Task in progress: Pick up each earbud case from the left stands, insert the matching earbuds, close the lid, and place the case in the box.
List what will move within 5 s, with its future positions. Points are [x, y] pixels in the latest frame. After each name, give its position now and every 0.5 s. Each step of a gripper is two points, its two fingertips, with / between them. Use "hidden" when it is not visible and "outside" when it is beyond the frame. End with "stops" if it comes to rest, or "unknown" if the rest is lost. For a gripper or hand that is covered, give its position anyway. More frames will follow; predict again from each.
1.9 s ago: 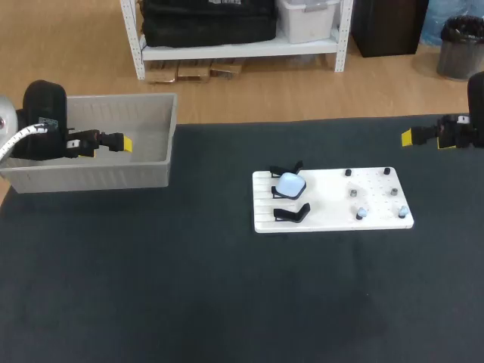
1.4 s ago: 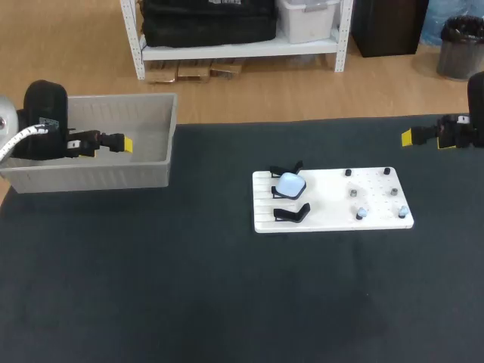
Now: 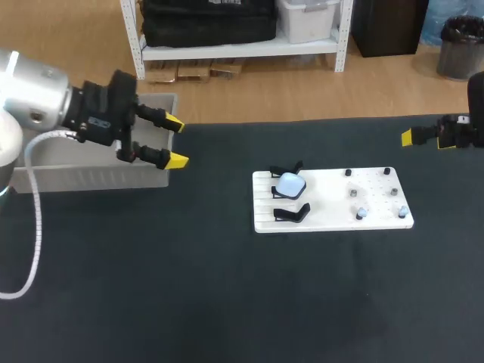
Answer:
light blue earbud case: [290, 185] [290, 185] [290, 185] [290, 185] [290, 185] [290, 185] [290, 185] [290, 185] [290, 184] [289, 177] [290, 173]
robot's left gripper: [181, 128]/[184, 160] [220, 147]/[218, 179] [242, 157]/[239, 180] [264, 169]/[262, 186] [276, 178]/[275, 193] [281, 179]/[281, 192] [286, 180]/[286, 191] [288, 183]/[288, 192] [288, 184]/[288, 192] [287, 179]/[287, 187] [282, 161]/[282, 168]

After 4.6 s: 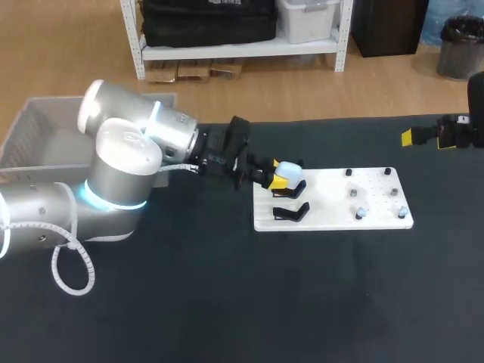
light blue earbud case: [288, 175] [290, 173] [292, 171] [294, 169] [298, 171] stops
robot's left gripper: [286, 175]/[286, 183] [280, 161]/[280, 169] [280, 162]/[280, 171] [295, 169]/[295, 177] [299, 172]/[299, 180] [301, 169]/[300, 178] [302, 171]/[301, 181] stops
robot's right gripper: [405, 143]/[439, 146] [405, 143]/[439, 146] [405, 143]/[439, 146] [405, 143]/[439, 146] [394, 151]/[426, 150] [372, 175]/[402, 168] [355, 188]/[385, 178] [338, 194]/[368, 182] [314, 190]/[346, 178] [305, 184]/[338, 174] [303, 181]/[337, 173]

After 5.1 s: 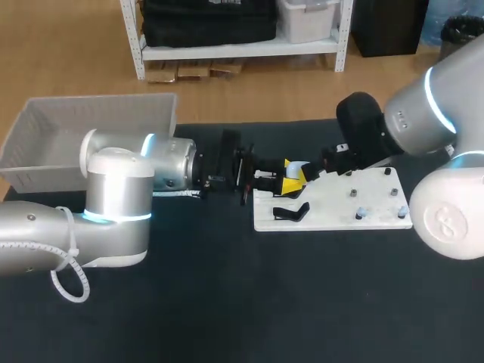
robot's right gripper: [303, 181]/[337, 173] [305, 178]/[339, 171] [309, 164]/[344, 157] [361, 183]/[400, 169] [387, 210]/[429, 195] [394, 223]/[422, 211] [394, 218]/[415, 209] [397, 217]/[413, 211] [399, 219]/[412, 214] [402, 218]/[411, 214] [403, 216]/[410, 212]

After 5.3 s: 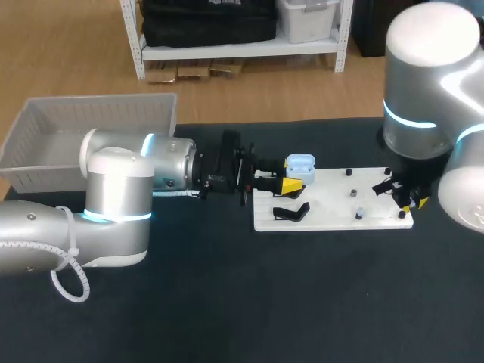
light blue earbud: [412, 204] [385, 185] [361, 175] [347, 175] [327, 174] [322, 169] [317, 164] [314, 160] [310, 158] [308, 159] [307, 161]
robot's right gripper: [408, 210]/[416, 206] [381, 185]/[390, 182] [356, 181]/[365, 178] [342, 182]/[351, 180] [320, 175]/[329, 175] [316, 171]/[326, 172] [313, 166]/[322, 168] [313, 163]/[322, 166] [309, 161]/[318, 164] [306, 163]/[315, 165] [305, 163]/[314, 166]

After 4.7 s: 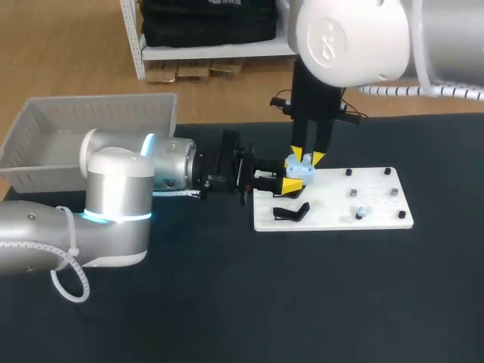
light blue earbud case: [300, 169] [300, 169] [300, 169] [300, 169] [300, 169] [302, 169] [310, 168] [311, 178] [304, 186] [299, 192] [299, 196]
light blue earbud: [307, 160] [308, 161] [308, 162] [308, 164] [307, 166] [309, 167] [317, 166] [317, 176] [310, 185] [306, 192] [306, 195]
robot's left gripper: [302, 173]/[302, 182] [302, 173]/[302, 182] [302, 173]/[302, 182] [302, 173]/[302, 182] [302, 173]/[302, 182] [302, 173]/[302, 182] [311, 172]/[311, 181] [320, 182]/[320, 192] [301, 189]/[301, 198] [299, 197]/[299, 207] [300, 199]/[300, 209]
robot's right gripper: [306, 163]/[314, 165] [305, 164]/[314, 166] [307, 165]/[316, 167] [307, 167]/[316, 169] [302, 167]/[315, 170] [304, 159]/[318, 163] [344, 153]/[366, 158] [366, 166]/[388, 172] [358, 179]/[380, 185] [358, 192]/[379, 198] [356, 199]/[377, 205]

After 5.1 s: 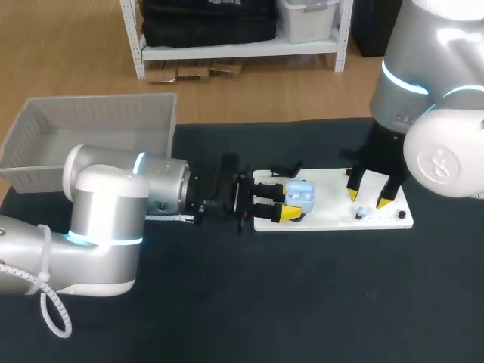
light blue earbud: [361, 213] [361, 213] [361, 213] [361, 213] [361, 213] [362, 206] [355, 189] [333, 175] [314, 175] [304, 180] [296, 184]
robot's right gripper: [357, 201]/[378, 207] [356, 210]/[377, 217] [356, 214]/[374, 220] [358, 215]/[370, 218] [359, 216]/[367, 218] [359, 209]/[367, 212] [357, 192]/[366, 193] [332, 177]/[342, 177] [315, 177]/[325, 175] [300, 181]/[309, 180] [293, 188]/[302, 187]

